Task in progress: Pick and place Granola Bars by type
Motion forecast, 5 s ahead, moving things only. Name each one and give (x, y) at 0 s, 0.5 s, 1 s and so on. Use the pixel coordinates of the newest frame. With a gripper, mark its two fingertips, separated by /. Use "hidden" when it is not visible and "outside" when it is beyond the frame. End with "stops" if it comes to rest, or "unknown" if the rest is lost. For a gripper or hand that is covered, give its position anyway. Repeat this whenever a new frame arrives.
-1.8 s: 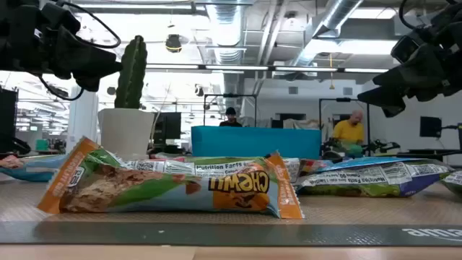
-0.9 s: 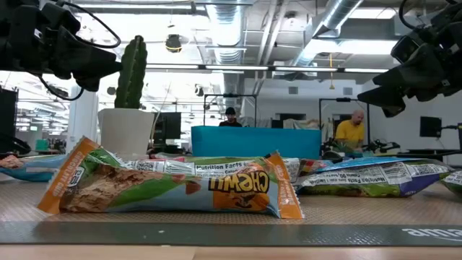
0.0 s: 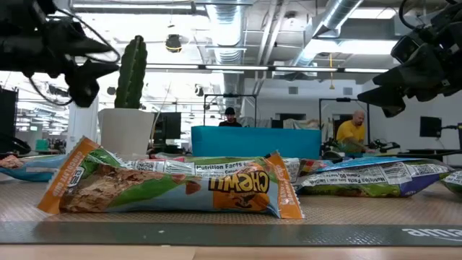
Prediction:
robot's left gripper: (118, 66)/(112, 52) (118, 73)/(116, 57) (123, 92)/(125, 82) (91, 125)/(95, 125) (83, 142)/(95, 142) (77, 143)/(96, 145) (78, 162)/(100, 164) (82, 167)/(100, 169) (88, 168)/(96, 169) (106, 151)/(112, 151) (147, 84)/(151, 81)

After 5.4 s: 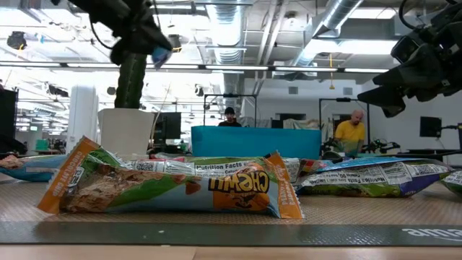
light blue granola bar: (161, 56) (213, 61) (235, 96) (232, 120) hidden hidden hidden hidden hidden hidden hidden
robot's left gripper: (170, 54)/(173, 50) (223, 60)/(225, 57) (242, 100)/(244, 100) (235, 126)/(236, 126) (235, 126)/(237, 126) (220, 110)/(225, 109) (180, 105)/(181, 105) (173, 127)/(170, 130) (186, 144)/(183, 147) (185, 157)/(183, 159) (182, 160)/(181, 161)

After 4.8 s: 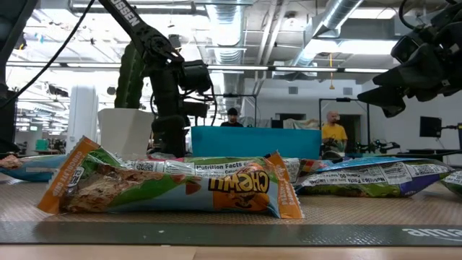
red and white granola bar: (168, 158) (172, 145) (176, 132) (192, 112) (226, 98) (239, 123) hidden hidden hidden hidden hidden
robot's left gripper: (183, 159)/(181, 162) (182, 160)/(182, 161) (183, 139)/(184, 139) (197, 105)/(197, 105) (232, 96)/(233, 96) (245, 122)/(245, 122) (241, 124)/(244, 124) (229, 95)/(232, 94) (161, 98)/(163, 94) (101, 99)/(100, 90) (67, 113)/(61, 103)

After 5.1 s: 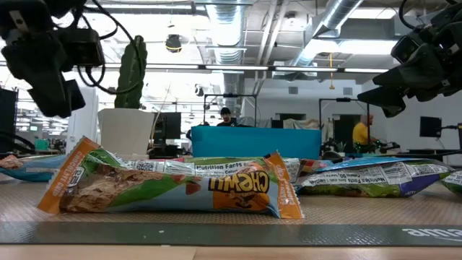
blue and orange granola bar: (49, 168) (49, 168) (49, 168) (49, 168) (51, 168) (61, 162) (109, 132) (136, 165) (136, 165) (135, 165) (134, 160)
robot's left gripper: (68, 112)/(62, 102) (95, 119)/(90, 114) (85, 130)/(76, 124) (79, 142)/(68, 141) (88, 169)/(77, 174) (80, 172)/(78, 172) (129, 113)/(129, 111) (183, 74)/(185, 71) (119, 130)/(120, 127) (129, 164)/(131, 166) (128, 172)/(128, 172)

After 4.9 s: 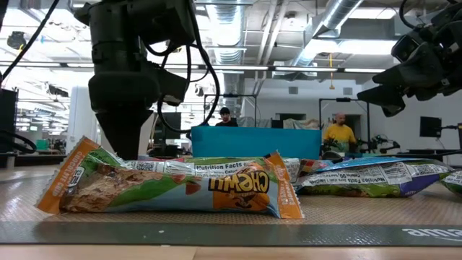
blue and orange granola bar: (133, 165) (141, 137) (174, 99) (211, 84) hidden hidden hidden hidden hidden hidden hidden
robot's left gripper: (128, 171)/(129, 172) (136, 159)/(137, 159) (173, 91)/(175, 89) (235, 89)/(237, 88) (244, 109)/(246, 108) (235, 97)/(239, 94) (196, 65)/(195, 47) (145, 35)/outside (168, 97)/(147, 76) (208, 150)/(199, 146) (211, 169)/(203, 168)

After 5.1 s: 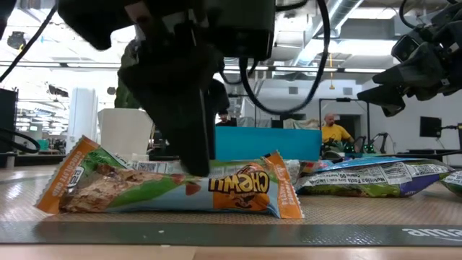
green granola bar with nutrition label: (211, 176) (218, 135) (225, 94) (232, 53) (227, 84) (222, 115) hidden hidden hidden hidden hidden
robot's left gripper: (208, 175)/(201, 174) (207, 182)/(207, 181) (242, 79)/(242, 79) (244, 54)/(245, 53) (229, 83)/(229, 83) (231, 109)/(232, 109) (231, 117)/(232, 117) (232, 109)/(236, 109) (220, 78)/(223, 75) (167, 59)/(162, 49) (124, 77)/(111, 63)

